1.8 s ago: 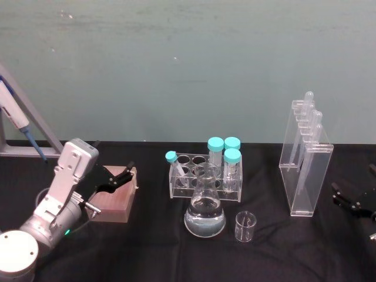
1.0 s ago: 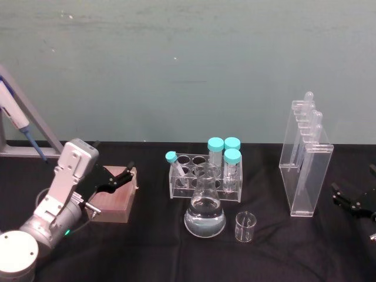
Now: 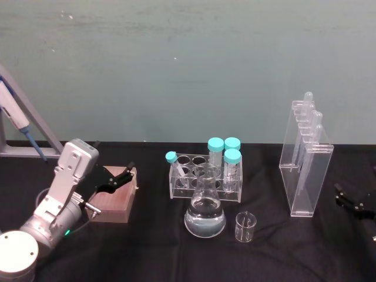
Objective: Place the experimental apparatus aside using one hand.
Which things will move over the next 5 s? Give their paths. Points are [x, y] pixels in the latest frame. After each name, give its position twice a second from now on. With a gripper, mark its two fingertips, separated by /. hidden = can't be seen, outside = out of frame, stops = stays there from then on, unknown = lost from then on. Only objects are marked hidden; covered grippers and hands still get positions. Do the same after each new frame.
robot's right gripper: [341, 189]/outside [340, 195]/outside [330, 196]/[368, 182] [314, 188]/[351, 175] [308, 175]/[347, 165] [306, 162]/[347, 154] [306, 154]/[347, 147] [301, 151]/[341, 145] [298, 148]/[338, 142] [297, 145]/[337, 139] [296, 143]/[336, 137]

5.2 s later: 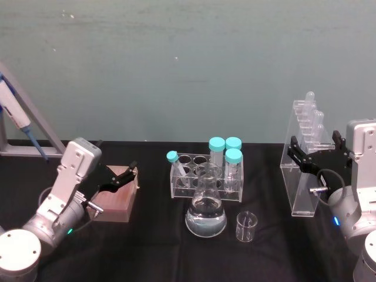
robot's right gripper: [295, 142]/[335, 137] [294, 143]/[333, 137] [294, 142]/[334, 137] [294, 142]/[333, 137] [294, 141]/[333, 136] [294, 141]/[334, 137] [295, 141]/[335, 137] [295, 141]/[334, 137] [296, 141]/[332, 137] [302, 140]/[326, 137] [302, 140]/[326, 137]

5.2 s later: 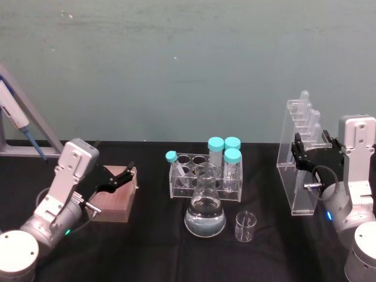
clear acrylic dropper rack: [303, 158] [306, 158] [310, 157] [319, 154] [333, 152] [350, 151] [366, 151] [373, 154] [375, 156] stops
robot's right gripper: [303, 140]/[326, 137] [305, 140]/[329, 137] [310, 139]/[334, 137] [320, 135]/[344, 134] [337, 133]/[361, 132] [354, 132]/outside [372, 132]/outside outside outside outside outside

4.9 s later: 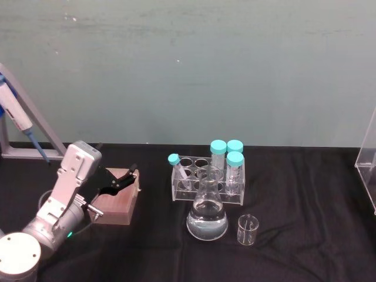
robot's right gripper: outside outside outside outside outside outside outside outside outside outside [354, 109]/outside

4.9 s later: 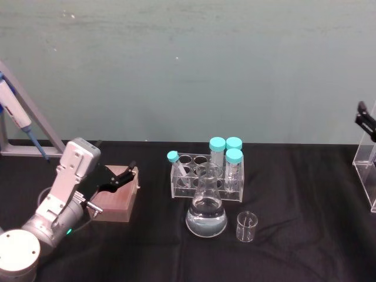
robot's right gripper: [363, 108]/outside [323, 121]/[362, 108] [295, 153]/[328, 137] [287, 181]/[316, 161] [277, 204]/[301, 180] [264, 214]/[285, 188] [253, 213]/[273, 186] [245, 218]/[263, 190] [239, 223]/[255, 194] [236, 225]/[252, 197] [237, 228]/[253, 199]

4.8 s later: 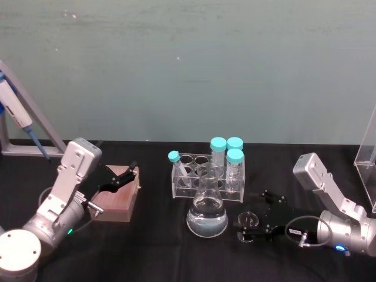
small glass beaker: [247, 227] [247, 227] [247, 227] [247, 227] [247, 227] [247, 227] [247, 227] [248, 227] [249, 228] [253, 224] [269, 209]
robot's right gripper: [237, 227]/[253, 198] [238, 228]/[253, 200] [235, 230]/[251, 202] [236, 234]/[251, 206] [234, 233]/[249, 205] [233, 233]/[248, 205] [233, 233]/[248, 205] [234, 231]/[247, 207] [236, 226]/[244, 211] [238, 223]/[247, 207] [254, 208]/[264, 194]

